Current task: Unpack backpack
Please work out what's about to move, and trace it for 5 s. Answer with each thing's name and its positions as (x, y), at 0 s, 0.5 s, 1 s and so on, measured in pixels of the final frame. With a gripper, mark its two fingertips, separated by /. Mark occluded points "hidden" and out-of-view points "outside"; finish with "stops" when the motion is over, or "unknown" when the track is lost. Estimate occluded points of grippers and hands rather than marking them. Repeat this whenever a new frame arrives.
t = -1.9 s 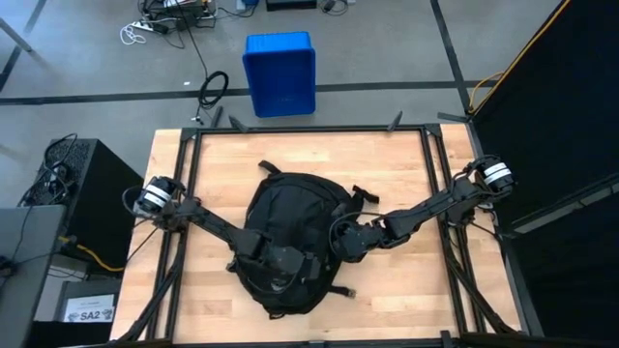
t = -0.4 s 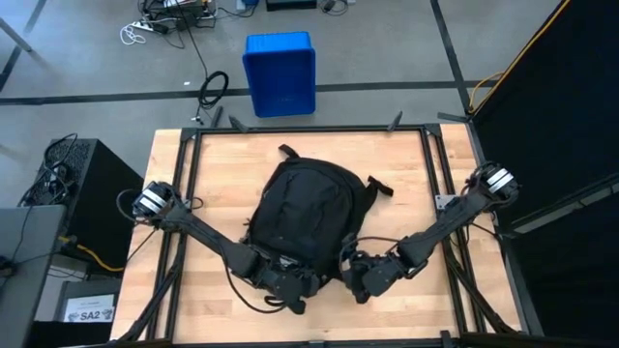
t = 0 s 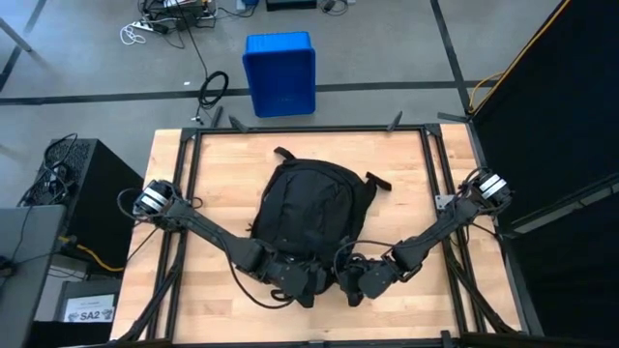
black backpack: (310, 224) (315, 223) (318, 220) (318, 220) (318, 220) (318, 220) (318, 220) (319, 220) (320, 220) (331, 213) (336, 211)
robot's left gripper: (336, 265)/(336, 265) (325, 267)/(325, 267) (330, 272)/(330, 272) (335, 251)/(334, 263) (338, 251)/(336, 264) (338, 253)/(337, 262) (337, 258)/(337, 258) (338, 258)/(338, 258) (330, 267)/(330, 267) (308, 270)/(308, 270) (301, 265)/(301, 265)
robot's right gripper: (325, 275)/(323, 264) (339, 262)/(339, 262) (348, 256)/(348, 256) (347, 257)/(347, 257) (346, 257)/(346, 257) (345, 258)/(345, 258) (345, 258)/(345, 258) (352, 265)/(350, 259) (355, 253)/(355, 253) (375, 237)/(375, 237) (386, 230)/(386, 230)

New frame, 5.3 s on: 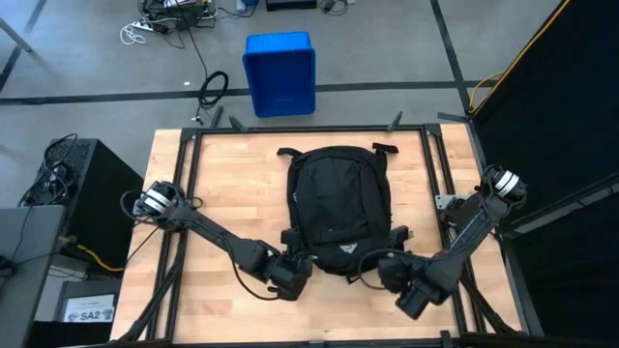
black backpack: (339, 210) (339, 210) (339, 209) (343, 207) (347, 207) (350, 207) (351, 209) (353, 212) stops
robot's left gripper: (306, 263)/(306, 263) (315, 262)/(315, 262) (323, 260)/(323, 260) (306, 247)/(306, 247) (300, 230)/(300, 230) (296, 218)/(296, 218) (300, 195)/(300, 195) (315, 207)/(316, 212) (323, 219)/(324, 226) (321, 218)/(321, 219) (263, 185)/(263, 185)
robot's right gripper: (378, 249)/(378, 243) (335, 270)/(333, 257) (330, 259)/(329, 255) (352, 261)/(352, 261) (374, 267)/(374, 267) (378, 269)/(378, 269) (377, 269)/(377, 269) (369, 281)/(366, 270) (349, 288)/(343, 269) (329, 242)/(327, 236) (383, 185)/(383, 185)

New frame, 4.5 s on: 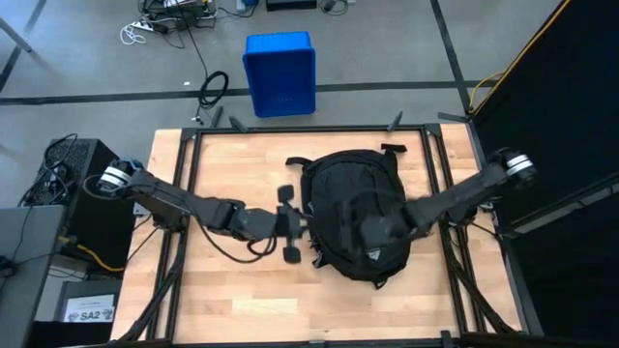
robot's left gripper: (321, 218)/(321, 219) (263, 185)/(263, 185) (236, 181)/(236, 181) (236, 182)/(236, 182) (237, 181)/(237, 181) (240, 183)/(241, 184) (232, 169)/(232, 169) (236, 171)/(236, 171) stops
robot's right gripper: (329, 242)/(327, 236) (383, 185)/(383, 185) (411, 174)/(411, 174) (404, 169)/(404, 169) (389, 173)/(389, 173) (394, 162)/(394, 162) stops

